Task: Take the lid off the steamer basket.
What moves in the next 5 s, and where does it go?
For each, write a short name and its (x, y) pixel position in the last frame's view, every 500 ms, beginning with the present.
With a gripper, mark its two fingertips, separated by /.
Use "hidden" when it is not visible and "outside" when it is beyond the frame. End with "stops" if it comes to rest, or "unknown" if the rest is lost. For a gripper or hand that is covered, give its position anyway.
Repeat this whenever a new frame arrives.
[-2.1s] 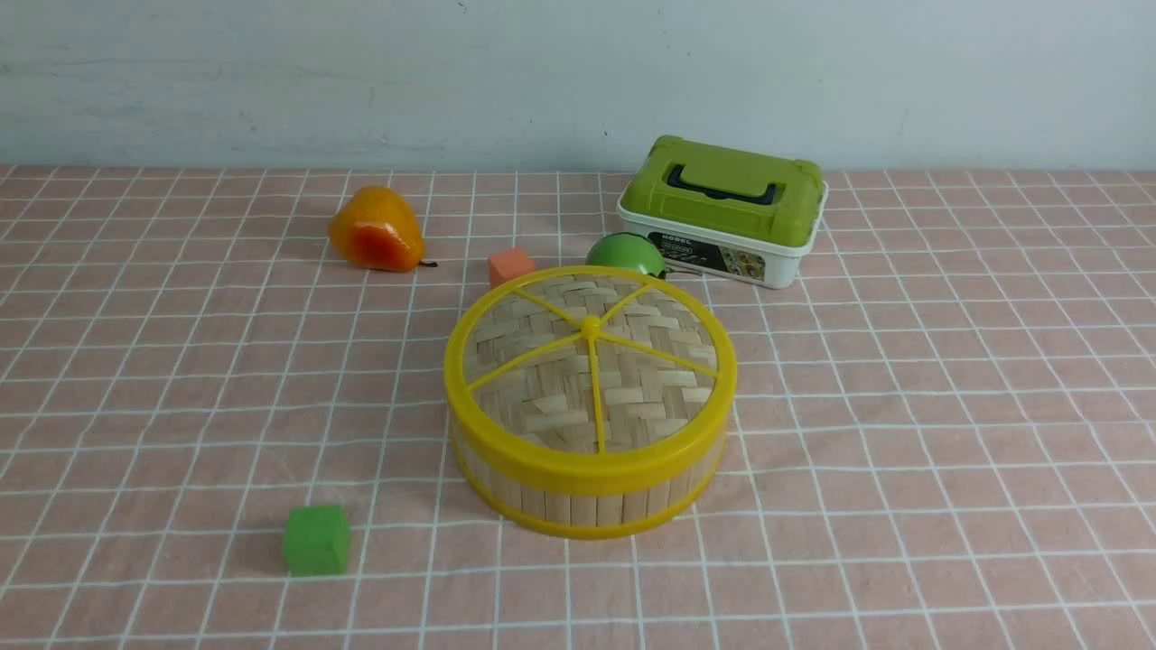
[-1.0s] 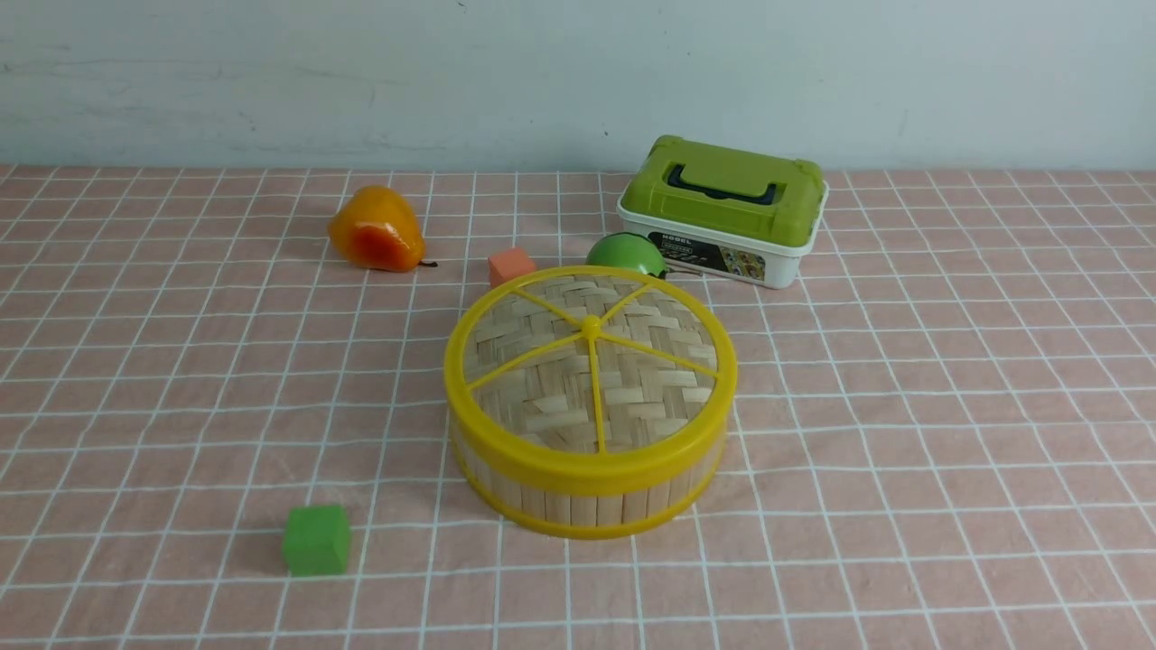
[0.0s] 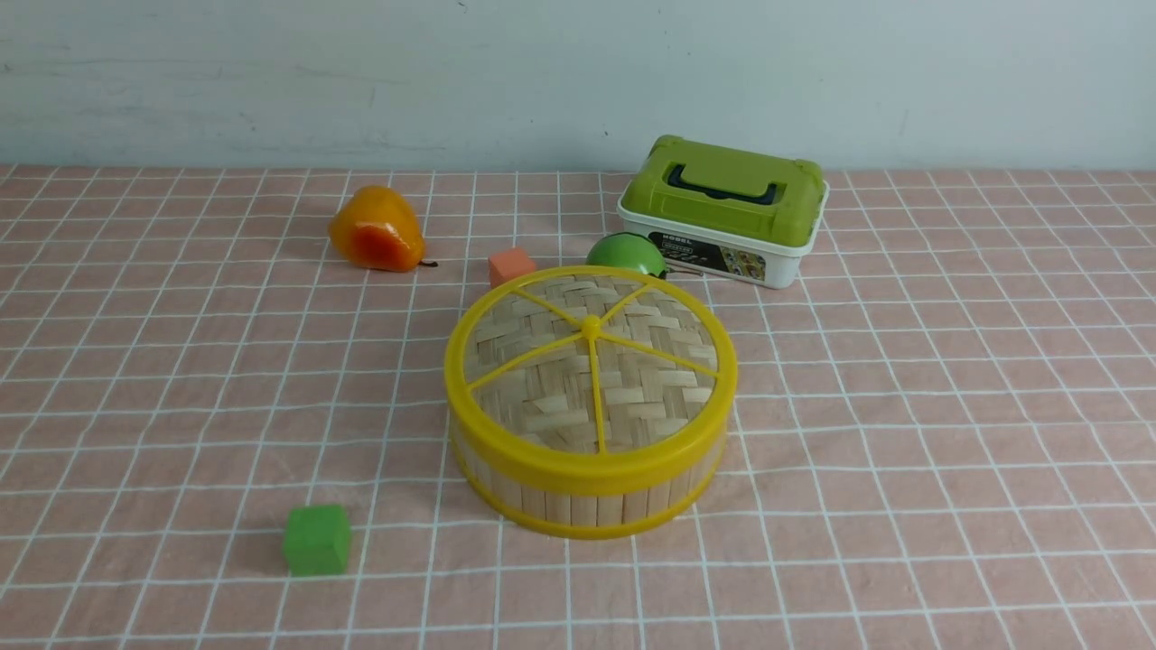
yellow-rimmed bamboo steamer lid: (591, 374) (591, 374) (591, 374) (591, 374) (591, 374) (591, 374) (591, 374) (591, 374) (591, 374) (595, 359) (667, 249)
robot's right gripper: outside outside outside outside outside (896, 274)/(899, 272) (737, 218)/(747, 213) (593, 278)/(632, 258) (571, 318)/(612, 299) (577, 329)/(594, 322) (632, 162)/(645, 157)

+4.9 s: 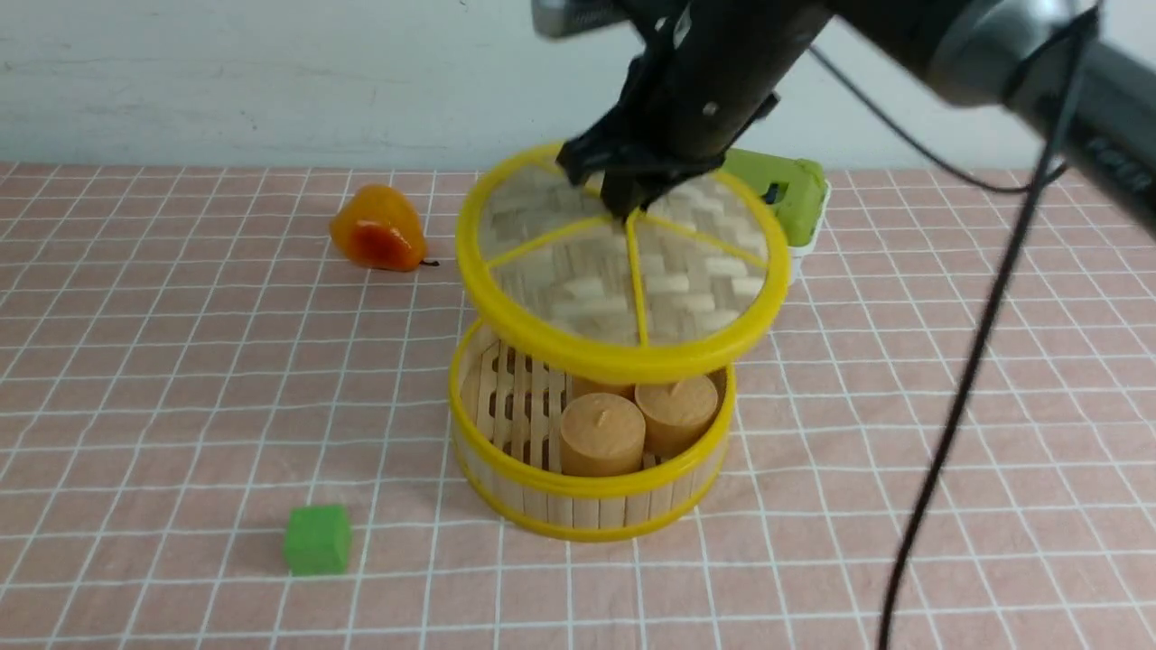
yellow-rimmed bamboo steamer lid: (623, 260) (952, 175) (959, 395) (908, 438) stops
robot's right gripper: (610, 226)/(622, 221) (945, 99)/(960, 95) (952, 342)/(965, 340) (896, 390)/(918, 386) (981, 213)/(1005, 208) outside outside outside outside outside outside

